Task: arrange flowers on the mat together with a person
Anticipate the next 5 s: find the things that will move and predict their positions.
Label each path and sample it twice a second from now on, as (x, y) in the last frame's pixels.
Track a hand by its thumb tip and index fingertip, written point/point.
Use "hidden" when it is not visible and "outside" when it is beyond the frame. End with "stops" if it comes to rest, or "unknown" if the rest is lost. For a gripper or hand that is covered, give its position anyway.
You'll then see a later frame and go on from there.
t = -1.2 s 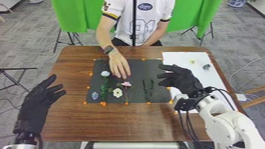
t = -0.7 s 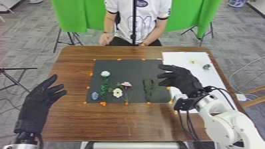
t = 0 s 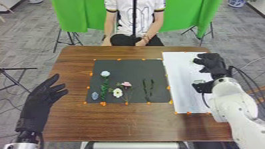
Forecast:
left black-gloved robot hand: (67, 91)/(65, 85) (70, 89)/(67, 84) (72, 89)/(69, 83) (72, 89)/(70, 83) (72, 89)/(70, 83) (71, 89)/(68, 83) (71, 89)/(68, 83) (72, 88)/(69, 83) (73, 88)/(70, 82) stops
right black-gloved robot hand: (200, 71)/(193, 61) (205, 71)/(197, 67) (207, 71)/(202, 69) (203, 71)/(199, 72) (203, 71)/(199, 71) (193, 68)/(189, 66) (163, 65)/(158, 62) (153, 73)/(148, 70) (149, 84)/(145, 82) (149, 82)/(144, 79) (150, 80)/(143, 76)

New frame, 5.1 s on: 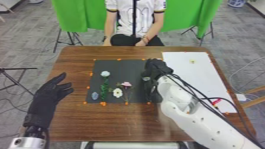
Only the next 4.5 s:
small pale yellow flower: (192, 62) hidden (192, 62) (192, 62) (185, 67) (173, 76) (162, 85) (159, 87) stops
left black-gloved robot hand: (73, 90)/(71, 84) (71, 90)/(68, 84) (69, 91)/(66, 85) (69, 94)/(66, 85) (69, 94)/(66, 85) (69, 93)/(66, 86) (69, 92)/(67, 86) (67, 92)/(65, 86) stops
right black-gloved robot hand: (150, 79)/(143, 76) (165, 73)/(162, 66) (168, 84)/(167, 76) (168, 87)/(167, 79) (167, 87)/(167, 79) (167, 87)/(166, 79) (167, 87)/(166, 79) (166, 87)/(166, 78) (165, 85)/(165, 77) (164, 85)/(164, 77)
human hand with watch on the left: (111, 44)/(109, 48) (111, 44)/(109, 48) (113, 44)/(111, 48) (148, 42)/(150, 46) (163, 46)/(165, 51) (159, 54)/(158, 59) (155, 62)/(152, 68) (113, 38)/(109, 42) (111, 44)/(109, 48) (111, 44)/(109, 48)

